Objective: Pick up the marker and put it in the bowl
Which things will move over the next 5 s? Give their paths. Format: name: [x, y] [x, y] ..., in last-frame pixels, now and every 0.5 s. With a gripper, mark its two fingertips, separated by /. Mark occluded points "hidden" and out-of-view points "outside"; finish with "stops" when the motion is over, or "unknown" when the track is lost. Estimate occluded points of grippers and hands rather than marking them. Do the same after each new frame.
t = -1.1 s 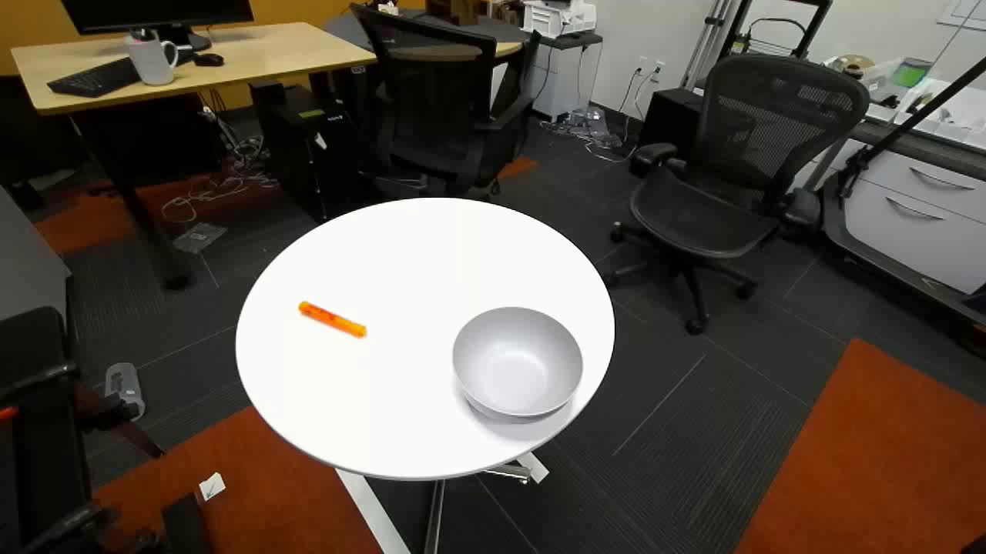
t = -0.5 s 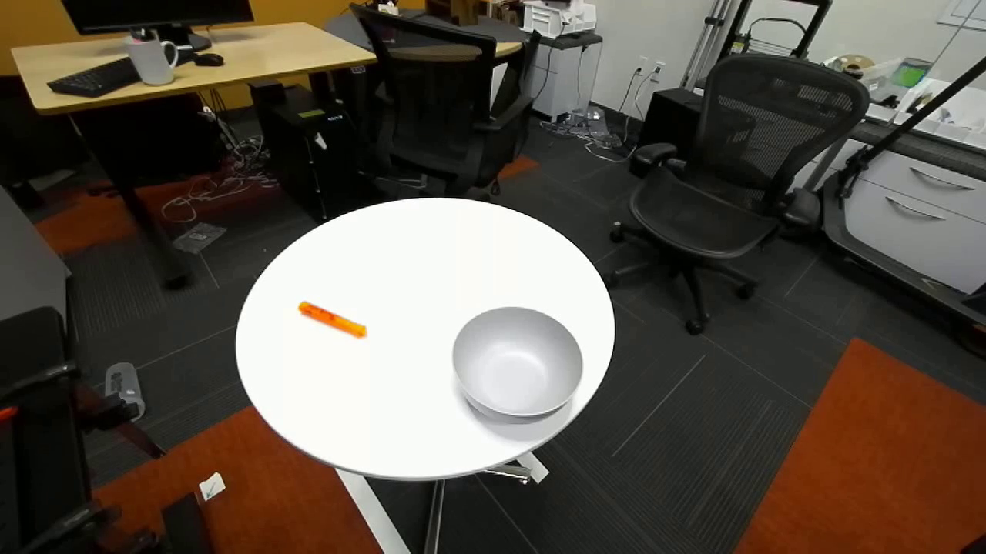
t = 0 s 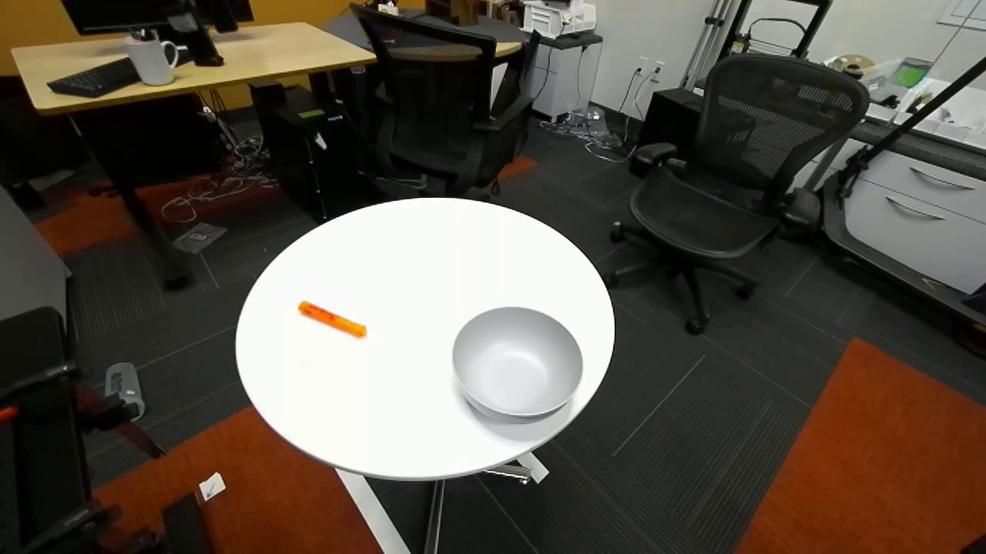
orange marker: [333, 319] [333, 319] [333, 319] [333, 319] [333, 319] [333, 319] [333, 319] [335, 319] [345, 309] [361, 296] [415, 256]
gripper: [214, 56]/[232, 31] [280, 159]/[304, 123] [303, 244]/[328, 206] [328, 280]/[352, 239] [333, 304]/[361, 263] [329, 323]/[360, 283] [333, 329]/[364, 290] [336, 334]/[360, 305] [350, 322]/[358, 312] [366, 313]/[373, 302] [422, 269]/[430, 257]

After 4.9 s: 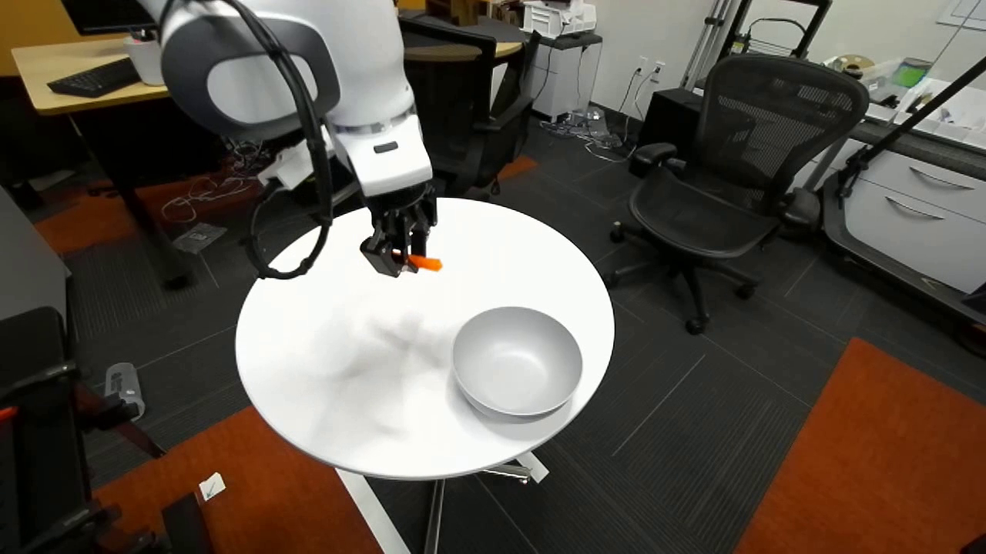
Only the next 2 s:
orange marker: [405, 259] [476, 238] [507, 274] [516, 367] [512, 371]
gripper: [413, 274]/[421, 263] [485, 256]/[494, 242] [516, 291]/[525, 278] [518, 324]/[533, 304] [512, 339]/[545, 298]

